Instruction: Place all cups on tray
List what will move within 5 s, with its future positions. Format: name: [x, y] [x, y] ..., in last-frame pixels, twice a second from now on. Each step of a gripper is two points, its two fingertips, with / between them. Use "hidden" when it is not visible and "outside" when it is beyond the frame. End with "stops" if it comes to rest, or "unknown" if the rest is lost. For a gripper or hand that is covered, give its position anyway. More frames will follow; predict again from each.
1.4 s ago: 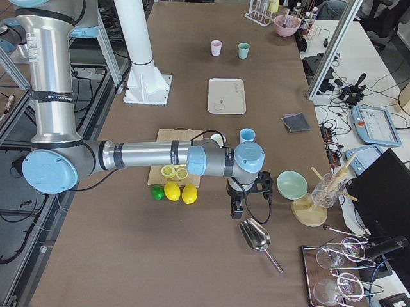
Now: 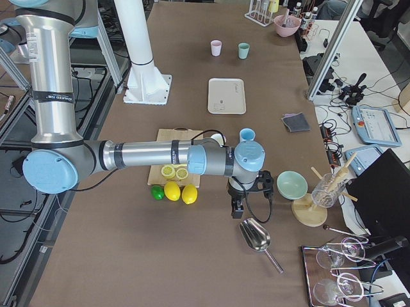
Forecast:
robot's left gripper: outside outside outside outside outside outside outside/[243, 0] outside/[243, 3] [240, 14]/[240, 18] [226, 29]/[226, 33] [220, 36]/[220, 40]
robot's right gripper: [232, 192]/[234, 214] [236, 189]/[239, 211] [240, 189]/[244, 211] [243, 186]/[247, 207] [244, 184]/[249, 206] [242, 187]/[247, 208] [241, 186]/[245, 207] [241, 182]/[245, 204] [241, 181]/[245, 203] [242, 171]/[244, 191] [244, 158]/[244, 177]

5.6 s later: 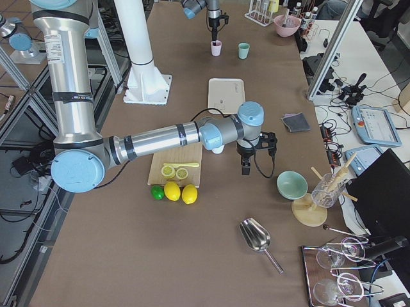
pink cup: [216, 48] [221, 47] [225, 47] [225, 53] [225, 59] [225, 65] [222, 68] [220, 71] hidden hidden hidden
white cup: [218, 143] [218, 143] [218, 143] [218, 143] [218, 143] [218, 142] [218, 140] [218, 138] [220, 129] [223, 118] [226, 106]
robot's left gripper: [214, 41]/[213, 45] [213, 45]/[213, 46] [223, 43]/[223, 43] [229, 50]/[229, 50] [224, 59]/[224, 59] [223, 61]/[223, 61] [223, 61]/[223, 61] [219, 66]/[219, 66] [216, 72]/[216, 73] [215, 76]/[215, 77] [217, 74]/[218, 77]
robot's right gripper: [244, 155]/[244, 173] [243, 153]/[243, 171] [242, 148]/[243, 165] [235, 142]/[236, 158] [226, 141]/[227, 156] [218, 141]/[219, 156] [217, 143]/[218, 153] [217, 144]/[218, 144] [219, 136]/[219, 137] [224, 125]/[224, 125] [226, 110]/[226, 110]

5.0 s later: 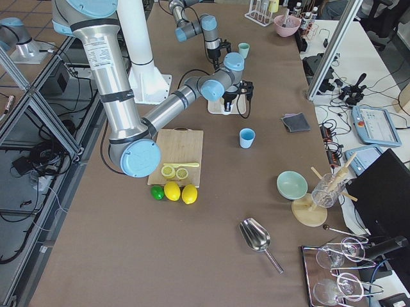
white cup: [226, 106] [223, 102] [220, 98] [219, 98] [218, 99] [217, 99] [217, 99] [217, 99] hidden hidden [217, 99]
robot's left gripper: [218, 73]/[218, 76] [227, 58]/[228, 64] [242, 39]/[242, 46] [253, 26]/[251, 32] [255, 28]/[254, 34] [250, 35]/[249, 41] [245, 40]/[244, 46] [242, 46]/[242, 48] [245, 48]/[245, 49] stops
robot's right gripper: [225, 109]/[225, 109] [223, 102]/[223, 102] [220, 102]/[220, 102] [216, 103]/[216, 104] [220, 97]/[219, 103] [229, 89]/[228, 101] [237, 88]/[235, 101] [244, 92]/[242, 105] [251, 106]/[252, 120] [254, 129]/[256, 143] [249, 138]/[251, 151]

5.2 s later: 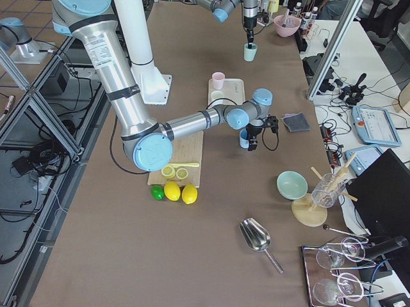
green cup: [250, 52] [245, 60] [239, 67] [237, 75] [236, 79] hidden hidden hidden hidden hidden [236, 80]
blue cup: [247, 138] [247, 135] [247, 132] [250, 123] [251, 113] [247, 103] [243, 98] [240, 99] [240, 100] hidden hidden
robot's left gripper: [248, 48]/[248, 48] [243, 55]/[243, 55] [236, 65]/[236, 65] [234, 73]/[234, 73] [236, 75]/[236, 76] [241, 62]/[242, 69] [249, 41]/[249, 48] [251, 33]/[250, 39] [251, 31]/[249, 37] [248, 28]/[246, 34] [249, 20]/[248, 26]
robot's right gripper: [248, 139]/[249, 150] [247, 141]/[247, 142] [248, 137]/[248, 137] [252, 128]/[252, 128] [253, 116]/[253, 117] [249, 105]/[249, 105] [242, 103]/[242, 103] [239, 103]/[239, 103] [239, 100]/[239, 104] [244, 90]/[244, 102] [250, 109]/[251, 123]

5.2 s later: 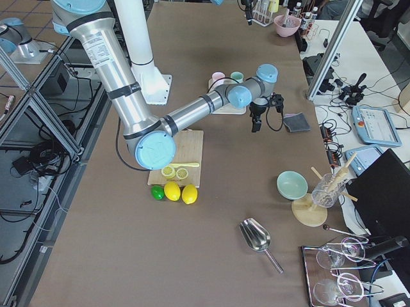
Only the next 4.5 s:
robot's left gripper: [250, 19]/[249, 25] [249, 9]/[247, 15] outside outside outside stops
robot's right gripper: [251, 122]/[254, 137] [253, 163]/[258, 181] [253, 196]/[259, 218] [247, 190]/[250, 213] [237, 184]/[238, 207] [232, 188]/[233, 211] [230, 189]/[231, 212] stops

